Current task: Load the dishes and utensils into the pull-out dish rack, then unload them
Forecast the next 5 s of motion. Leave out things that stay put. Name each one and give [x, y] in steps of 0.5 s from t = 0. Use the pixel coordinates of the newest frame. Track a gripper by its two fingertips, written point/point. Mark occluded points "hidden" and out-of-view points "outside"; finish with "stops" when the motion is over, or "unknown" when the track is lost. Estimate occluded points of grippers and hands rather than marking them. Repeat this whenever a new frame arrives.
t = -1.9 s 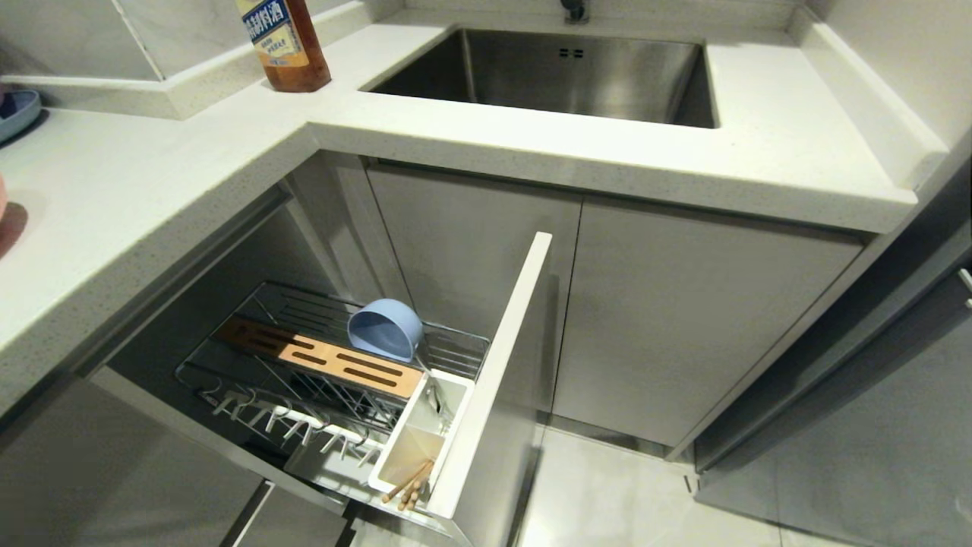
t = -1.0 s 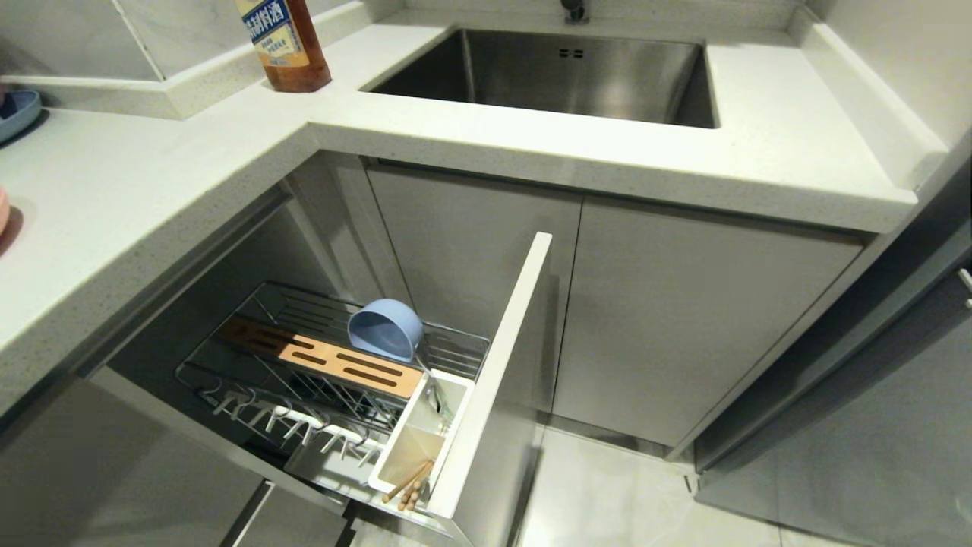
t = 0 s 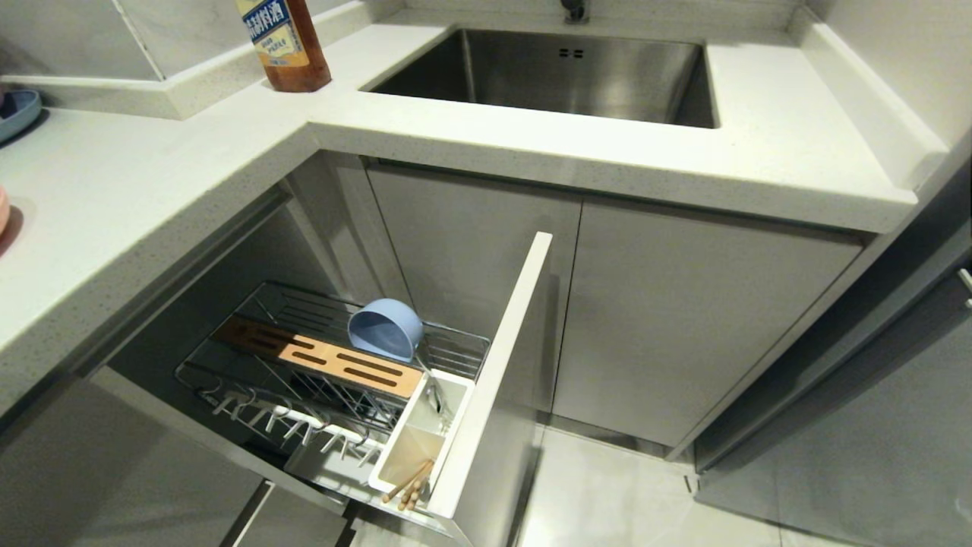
metal spoon: hidden hidden [64, 226] [131, 360] [216, 428] [307, 421] [369, 417] [388, 420] [407, 422] [424, 418] [434, 408]
robot's left gripper: outside outside [56, 222]/[57, 220] [127, 401]/[128, 401] [235, 439]/[238, 439] [330, 424]/[332, 424] [385, 421]/[388, 421] [408, 420]/[410, 420] [419, 420]/[421, 420] [427, 420]/[429, 420] [427, 412]/[429, 412]

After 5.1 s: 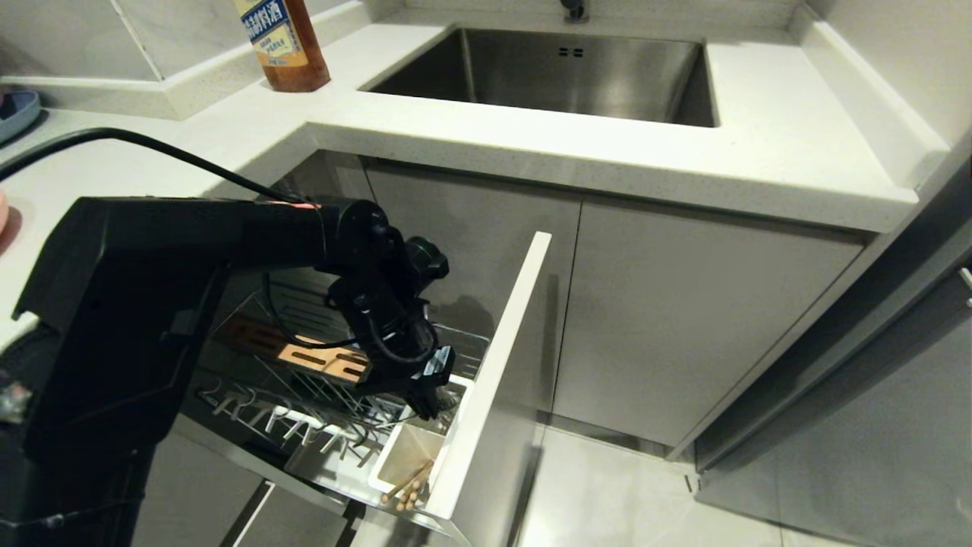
robot's left gripper: [427, 411]/[429, 411] [430, 411]/[432, 410] [414, 407]/[445, 403] [390, 390]/[448, 383] [379, 358]/[392, 356] [308, 311]/[309, 311] [147, 250]/[150, 250] [55, 217]/[57, 216] outside outside outside

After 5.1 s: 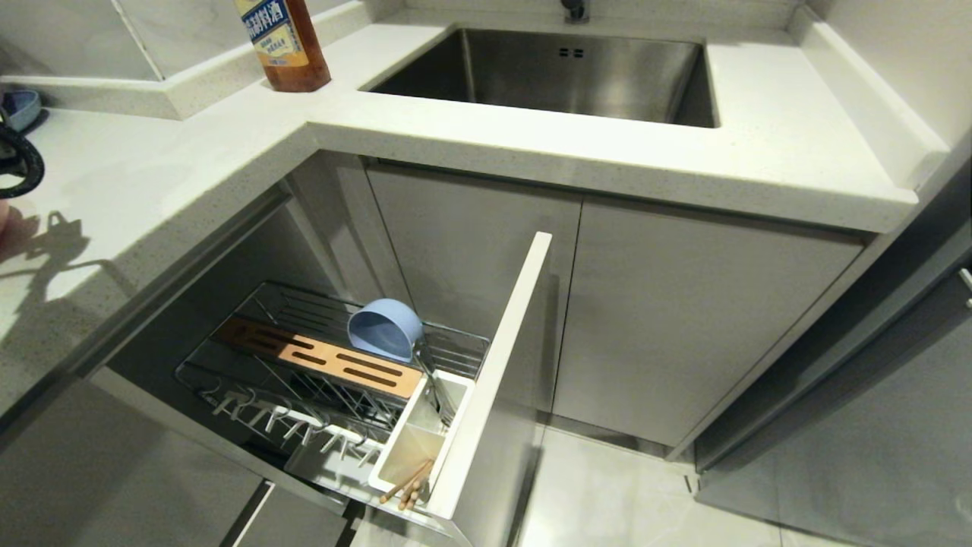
robot's left gripper: outside/[2, 169] outside/[13, 184] outside/[26, 193] outside/[33, 196] outside/[36, 198] outside/[39, 200] outside/[13, 206] outside outside outside outside

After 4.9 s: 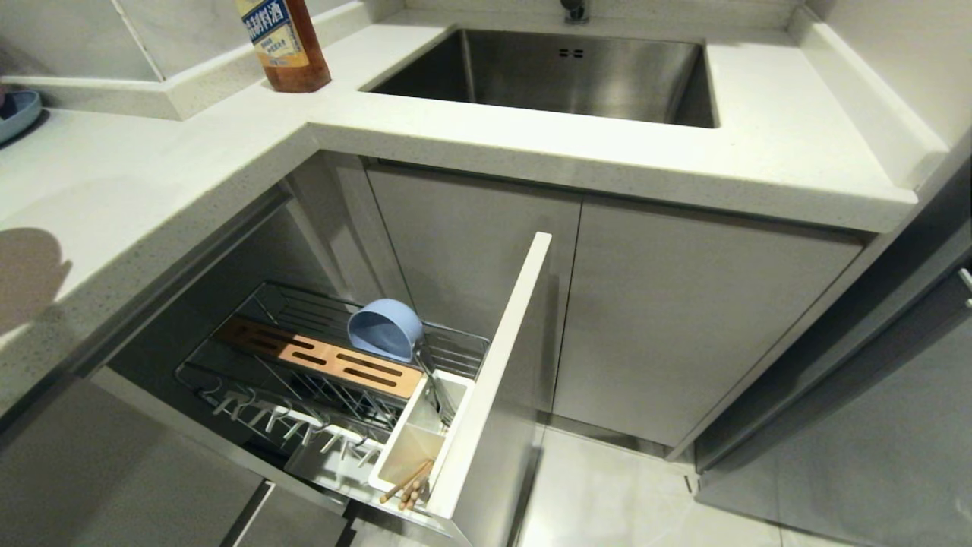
pink plate: hidden hidden [30, 134] [107, 167] [203, 247] [256, 322] [285, 338] [315, 354] [343, 368] [351, 366] [350, 360]
robot's left gripper: outside outside outside outside [192, 129]/[194, 126] [232, 208]/[233, 205] [275, 238]/[277, 235] [297, 263]/[299, 260] [313, 282]/[314, 280] stops

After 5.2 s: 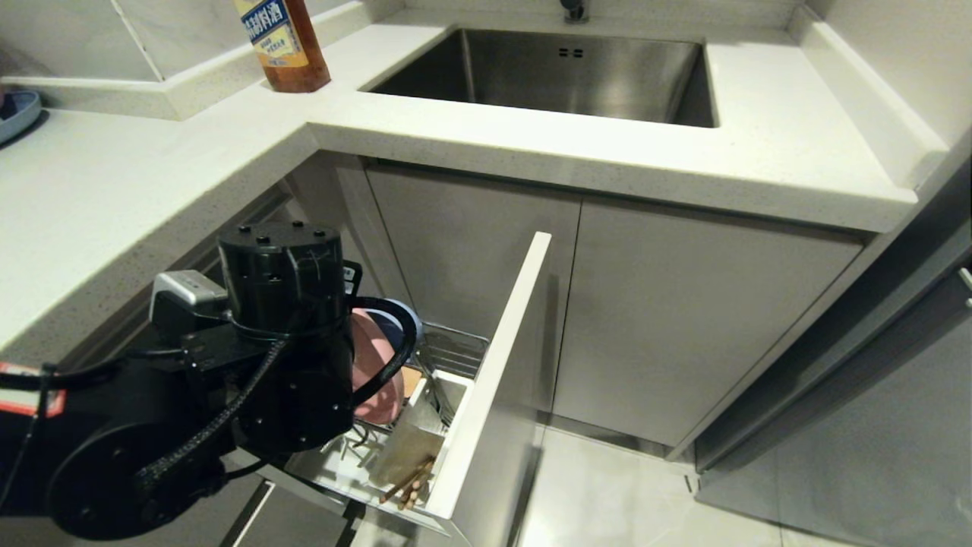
pink plate: [351, 359] [348, 361] [343, 365] [338, 366] [336, 371] [337, 375] [332, 385] stops
robot's left gripper: [315, 280]/[315, 277] [316, 288]/[317, 285] [316, 297]/[317, 294] [315, 306]/[316, 304] [316, 315]/[316, 313] [316, 322]/[317, 320] [308, 338]/[322, 299] [292, 350]/[318, 286] [277, 349]/[309, 272] [269, 313]/[289, 271] [259, 237]/[260, 236]

